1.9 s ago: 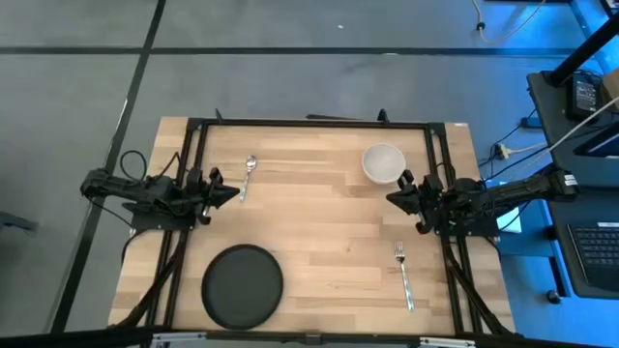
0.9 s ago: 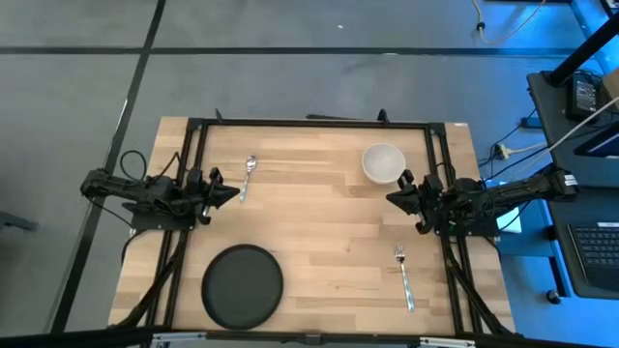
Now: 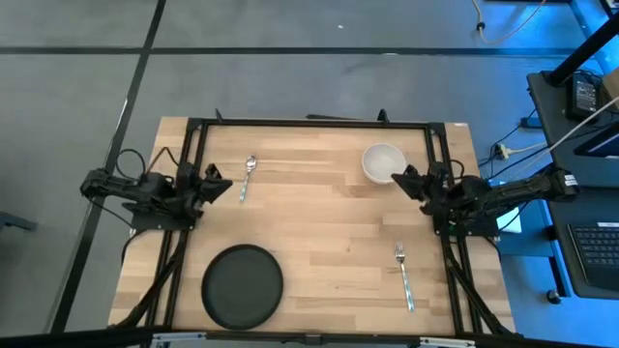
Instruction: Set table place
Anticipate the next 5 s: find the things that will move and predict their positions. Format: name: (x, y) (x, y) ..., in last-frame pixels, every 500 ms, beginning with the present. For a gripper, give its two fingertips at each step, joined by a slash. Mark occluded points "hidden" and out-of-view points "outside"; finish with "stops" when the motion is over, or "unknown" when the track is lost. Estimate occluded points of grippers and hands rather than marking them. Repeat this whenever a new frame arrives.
robot's left gripper: (232, 183)/(232, 183) (221, 185)/(221, 185) (239, 195)/(239, 195) (245, 196)/(245, 201) (241, 225)/(241, 230) (246, 232)/(246, 237) (253, 241)/(252, 245) (250, 241)/(249, 246) (250, 243)/(249, 247) (250, 243)/(250, 247) (254, 246)/(254, 248)
robot's right gripper: (394, 174)/(394, 174) (409, 162)/(408, 161) (406, 160)/(405, 159) (388, 164)/(387, 160) (357, 182)/(357, 174) (349, 186)/(350, 179) stops

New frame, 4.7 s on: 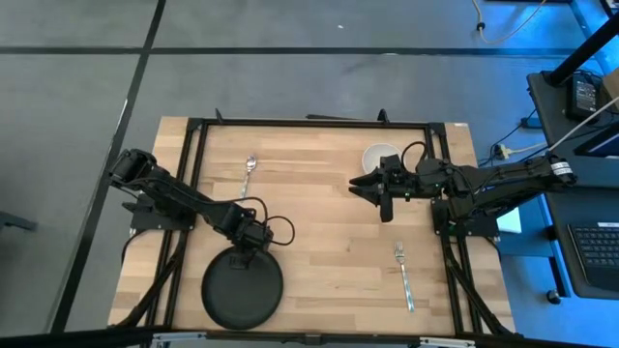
black round plate: (242, 287) (243, 288) (243, 288) (244, 287) (251, 286) (273, 275) (303, 227) (308, 237) stops
robot's left gripper: (250, 244)/(250, 247) (255, 244)/(255, 247) (257, 243)/(257, 246) (256, 245)/(256, 248) (255, 247)/(255, 248) (275, 232)/(275, 232) (288, 192)/(288, 192) (287, 205)/(287, 206) (287, 201)/(287, 201) (286, 206)/(287, 206) (289, 201)/(291, 204)
robot's right gripper: (349, 189)/(350, 182) (349, 189)/(350, 182) (349, 189)/(350, 182) (349, 189)/(350, 182) (349, 189)/(350, 182) (349, 189)/(350, 182) (350, 176)/(352, 170) (352, 168)/(355, 163) stops

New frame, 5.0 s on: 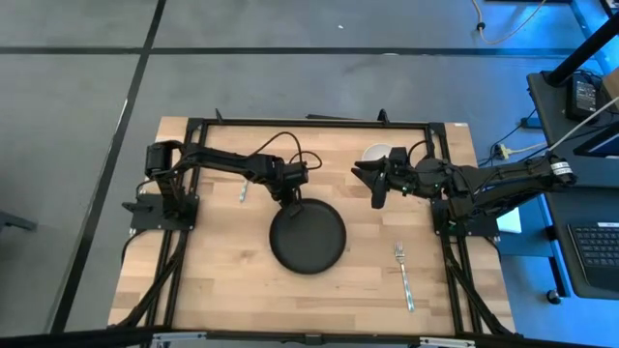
silver spoon: (248, 178) (248, 178) (248, 178) (248, 178) (248, 178) (248, 178) (248, 178) (248, 178) (249, 183) (251, 191) (253, 200)
robot's left gripper: (289, 201)/(291, 204) (287, 203)/(290, 206) (279, 192)/(282, 194) (244, 175)/(248, 175) (245, 174)/(249, 175) (248, 180)/(251, 181) (245, 181)/(249, 182) (245, 180)/(248, 181) (245, 183)/(248, 184) (247, 187)/(248, 187) (258, 200)/(259, 200)

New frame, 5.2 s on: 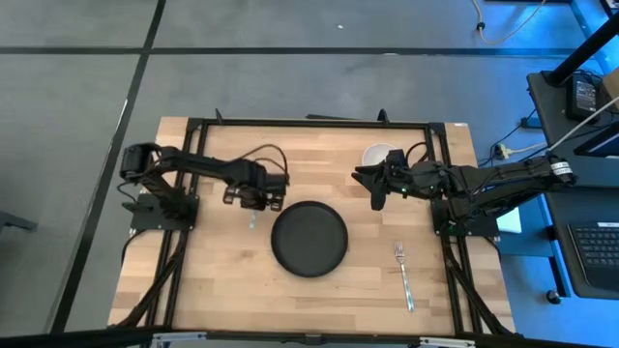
silver spoon: (254, 203) (254, 213) (254, 224) (255, 230) (255, 234) stops
robot's left gripper: (256, 209)/(258, 209) (256, 226)/(257, 226) (252, 231)/(253, 231) (256, 232)/(258, 232) (256, 239)/(257, 239) stops

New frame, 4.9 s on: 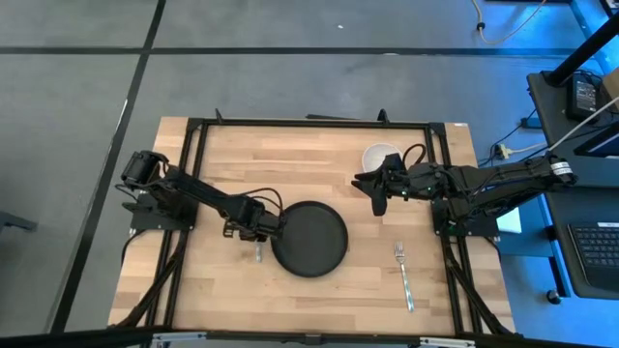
robot's left gripper: (257, 238)/(260, 238) (256, 241)/(260, 241) (259, 238)/(262, 239) (260, 247)/(263, 247) (266, 253)/(267, 253) (265, 261)/(265, 261) (262, 259)/(262, 259) (261, 259)/(261, 259) (267, 255)/(268, 255) (254, 241)/(254, 241) (248, 257)/(248, 257)

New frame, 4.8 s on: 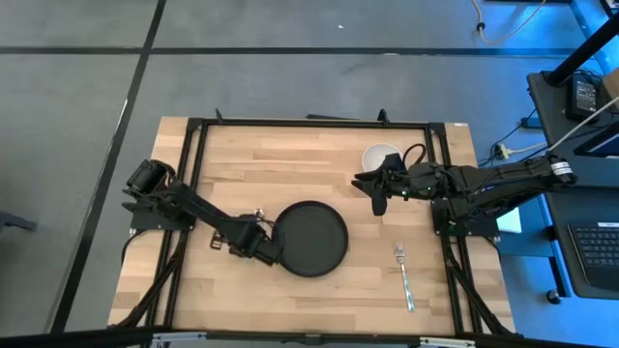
robot's left gripper: (244, 250)/(244, 250) (248, 257)/(248, 257) (247, 258)/(248, 258) (250, 258)/(250, 258) (252, 258)/(252, 258) (247, 249)/(247, 249) (244, 187)/(244, 187) (227, 164)/(227, 164) (218, 162)/(223, 164) (226, 161)/(232, 162) (226, 161)/(232, 163)
robot's right gripper: (352, 182)/(355, 177) (352, 182)/(355, 177) (352, 182)/(355, 177) (352, 182)/(355, 177) (352, 182)/(355, 177) (352, 182)/(354, 177) (355, 194)/(358, 191) (389, 251)/(392, 251) (414, 269)/(418, 268) (407, 274)/(411, 273) (407, 285)/(411, 285)

